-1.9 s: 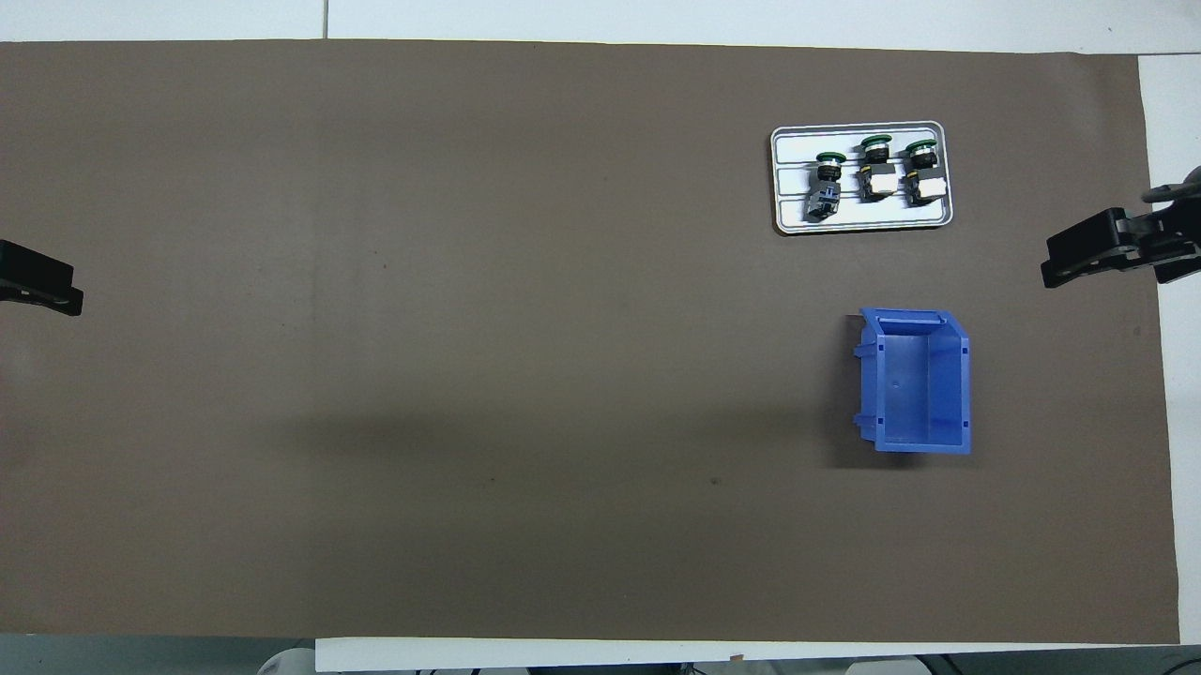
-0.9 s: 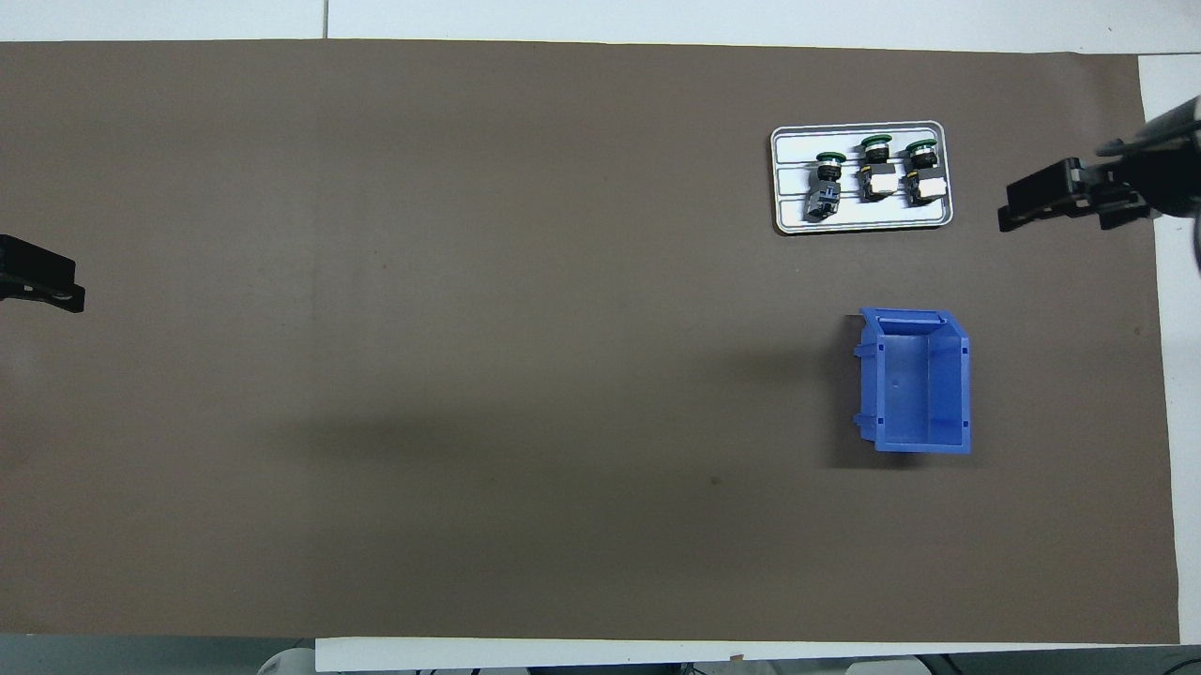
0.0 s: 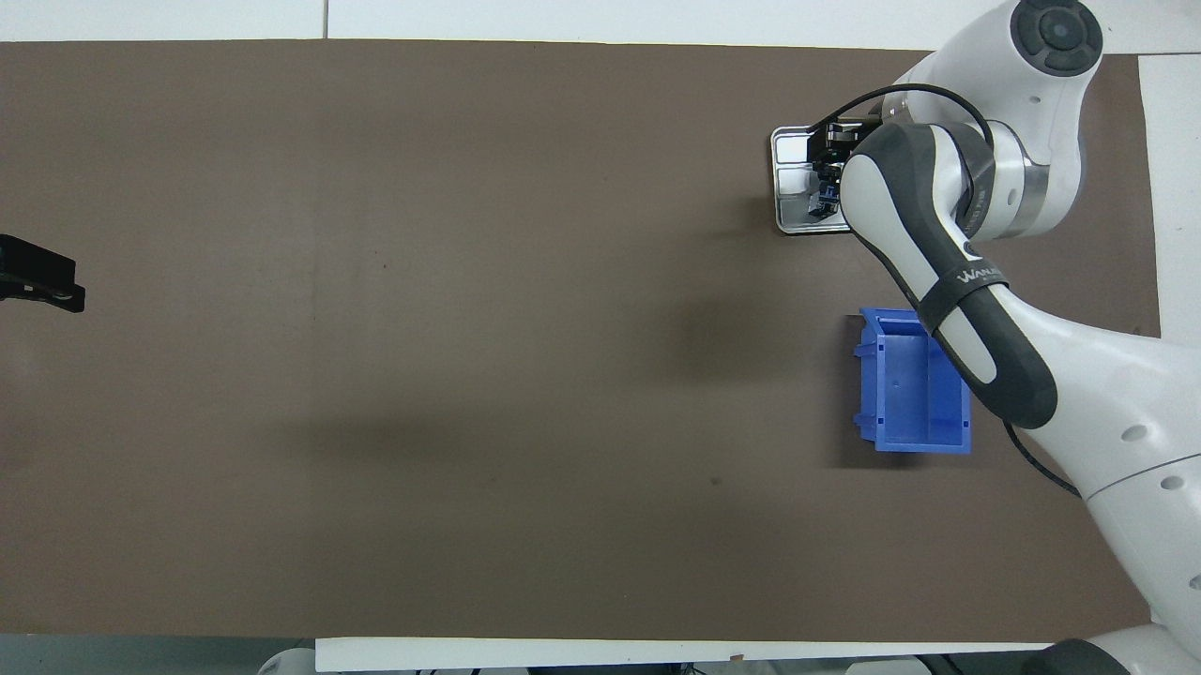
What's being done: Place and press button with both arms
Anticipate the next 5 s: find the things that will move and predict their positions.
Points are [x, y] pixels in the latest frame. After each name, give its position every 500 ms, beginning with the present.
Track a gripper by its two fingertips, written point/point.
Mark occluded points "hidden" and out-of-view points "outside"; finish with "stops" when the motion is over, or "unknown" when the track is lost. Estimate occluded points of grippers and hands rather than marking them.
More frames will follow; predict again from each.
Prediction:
robot's right gripper: [875, 162]/[817, 161] [851, 178]/[799, 177] [847, 192]/[797, 191] [836, 191]/[814, 191] [820, 220]/[792, 216] [636, 318]/[613, 301] [553, 332]/[547, 308] [540, 351]/[537, 328] [550, 358]/[547, 329] [548, 362]/[530, 296] [731, 293]/[671, 234]

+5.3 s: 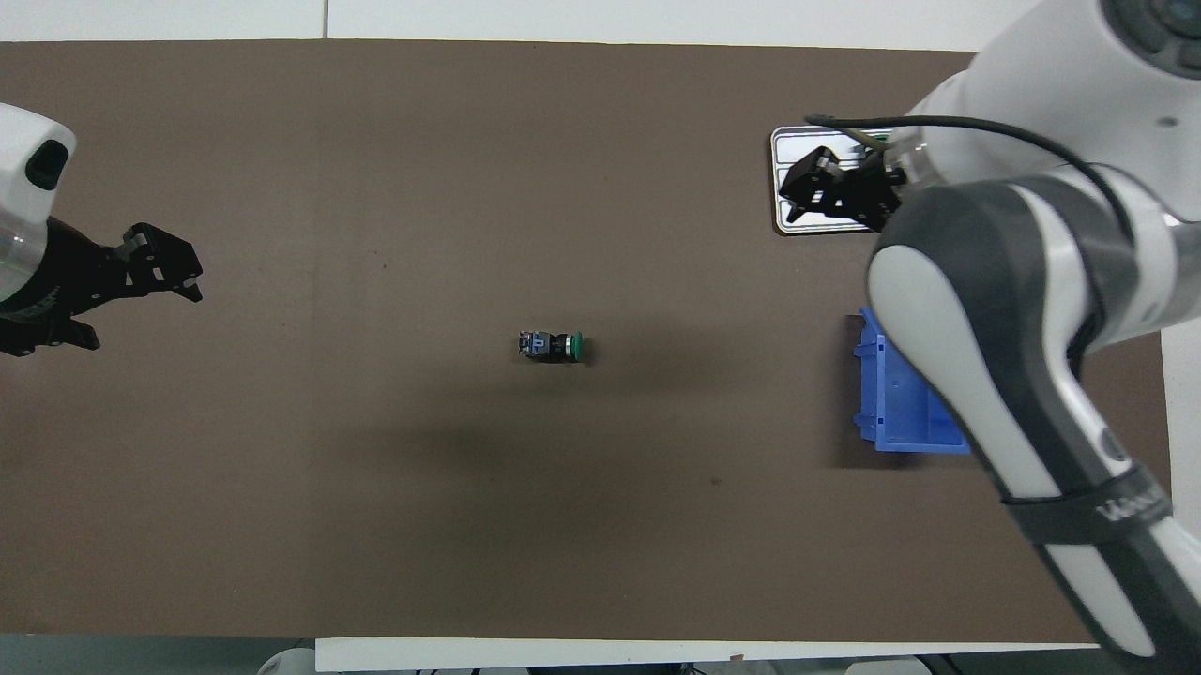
green push button: [550, 347] [550, 347] [550, 347] [550, 347] [550, 347] [550, 347] hidden hidden hidden hidden [501, 311]
robot's left gripper: [194, 290]/[98, 336] [324, 277]/[268, 350] [445, 279]/[419, 353] [527, 295]/[516, 364] [554, 303]/[548, 369] [560, 310]/[556, 372] [563, 321]/[561, 369] [564, 334]/[563, 357] [563, 331]/[562, 354] [516, 298]/[516, 324] [498, 299]/[495, 324]
robot's right gripper: [890, 254]/[810, 215] [1138, 270]/[1037, 267] [1156, 267]/[1052, 273] [1189, 277]/[1087, 280] stops

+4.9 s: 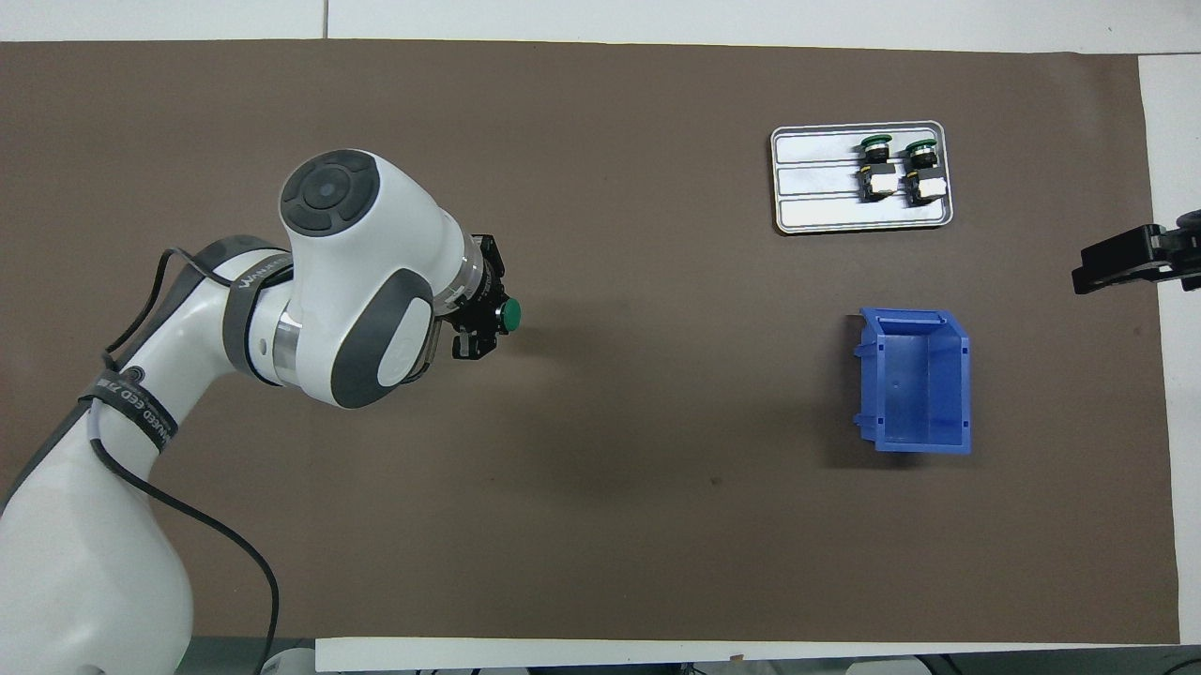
green push button: [501, 315] [503, 296] [515, 300] [531, 298] [526, 301] [533, 305] [548, 309] stops
robot's left gripper: [501, 301]/[498, 326] [506, 282]/[503, 308] [516, 285]/[513, 311] [532, 280]/[531, 306] [527, 277]/[527, 304] [521, 277]/[523, 302] [551, 294]/[553, 319] stops

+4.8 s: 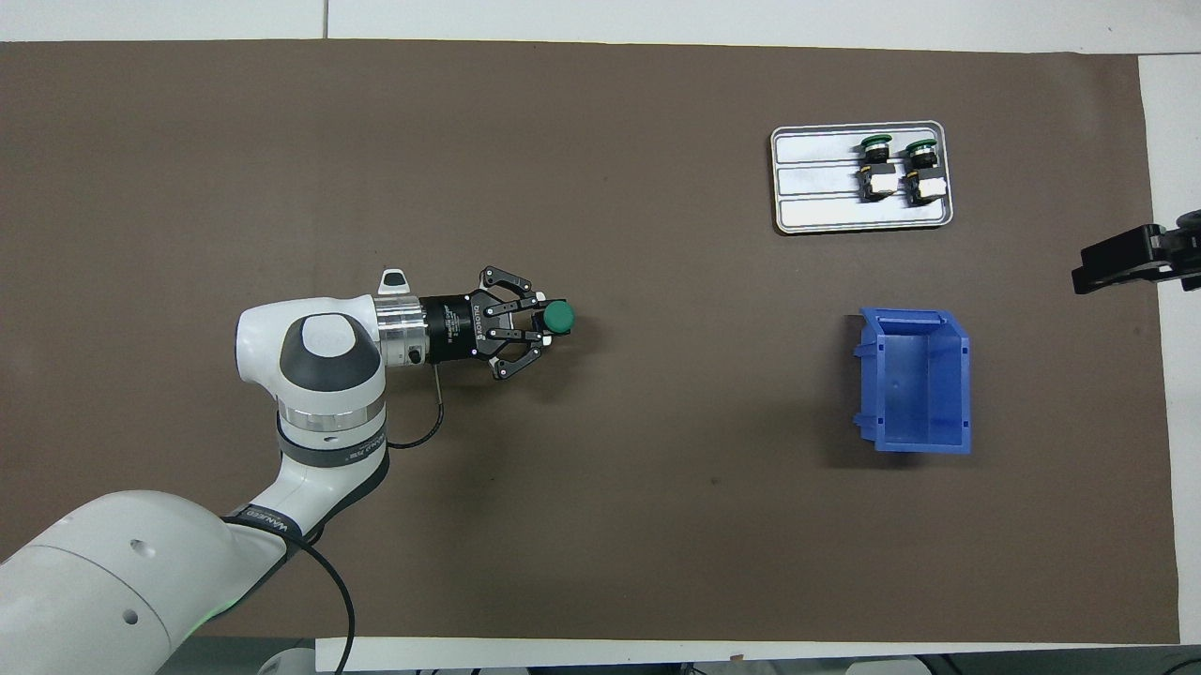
robot's left gripper: [559, 300]/[562, 324] [557, 300]/[561, 324] [543, 279]/[554, 345] [535, 264]/[547, 334] [511, 261]/[516, 337] [480, 259]/[472, 336] [468, 266]/[429, 329] [504, 262]/[449, 312] [541, 285]/[530, 293] [554, 305]/[551, 307] [546, 307]/[544, 309]

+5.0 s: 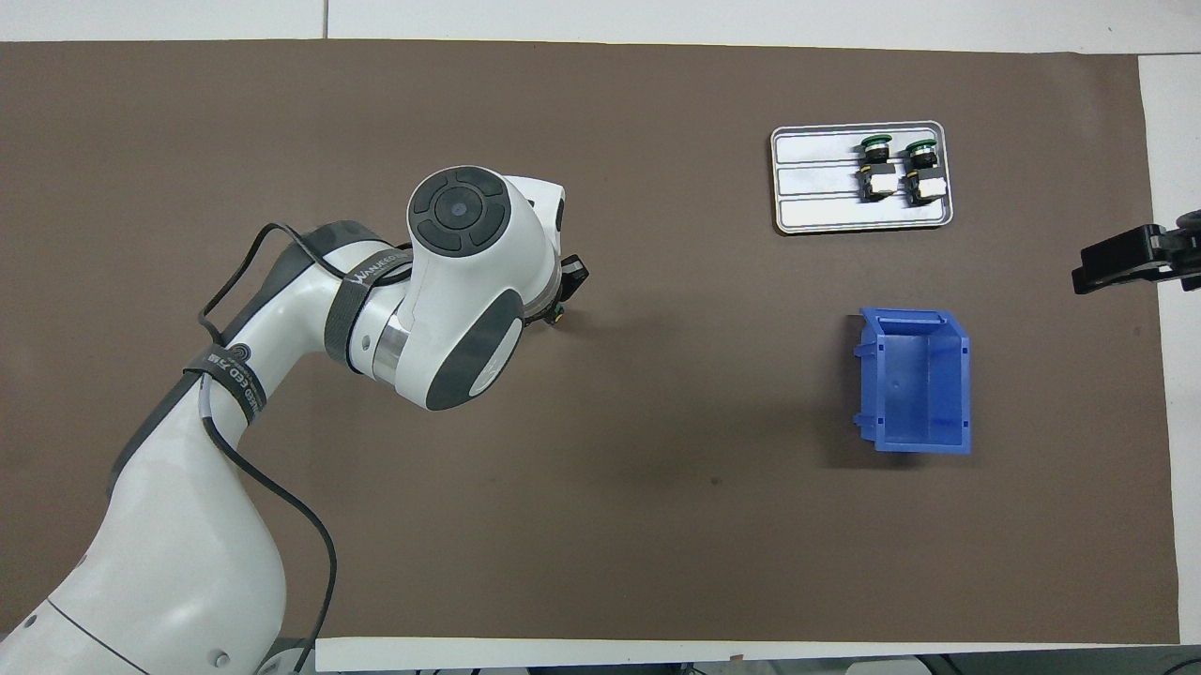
robot's left gripper: [546, 307]/[544, 309] [544, 303]/[542, 305] [545, 306]/[542, 308] [542, 275]/[510, 299] [468, 258]/[406, 299] [326, 249]/[252, 283] [179, 274]/[86, 297] [108, 302]/[4, 323] stops
robot's right gripper: [1184, 278]/[1083, 281] [1184, 278]/[1083, 281] [1181, 279]/[1079, 283] [1152, 275]/[1052, 287] [1101, 270]/[1006, 285] [907, 258]/[815, 286] [649, 254]/[569, 280] [549, 274]/[480, 303] [575, 261]/[509, 285] [573, 280]/[515, 310] [567, 292]/[522, 318]

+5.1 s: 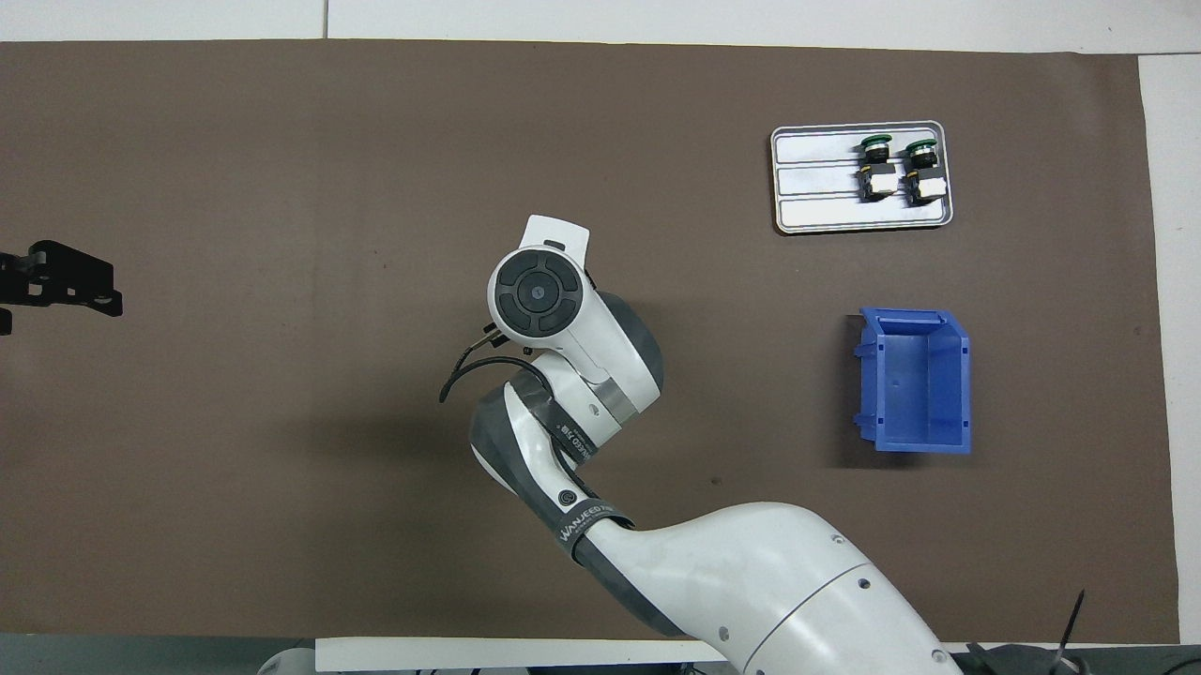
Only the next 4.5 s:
green push button: hidden hidden hidden hidden hidden [928, 350] [924, 356] [922, 366] [919, 377] [916, 387]
robot's left gripper: [107, 304]/[3, 322] [105, 306]/[1, 321] [105, 307]/[0, 321] [111, 308]/[7, 320] [114, 308]/[9, 320] [114, 308]/[9, 320] [114, 308]/[9, 320] [107, 310]/[2, 320] [94, 310]/outside [78, 310]/outside
robot's right gripper: [560, 299]/[525, 319] [576, 270]/[551, 282] [794, 232]/[768, 244] [878, 306]/[851, 315] [926, 327]/[899, 333] [931, 340]/[905, 344] [926, 341]/[900, 345] [944, 334]/[893, 343] [1041, 285]/[960, 301] [1135, 262]/[1035, 274]

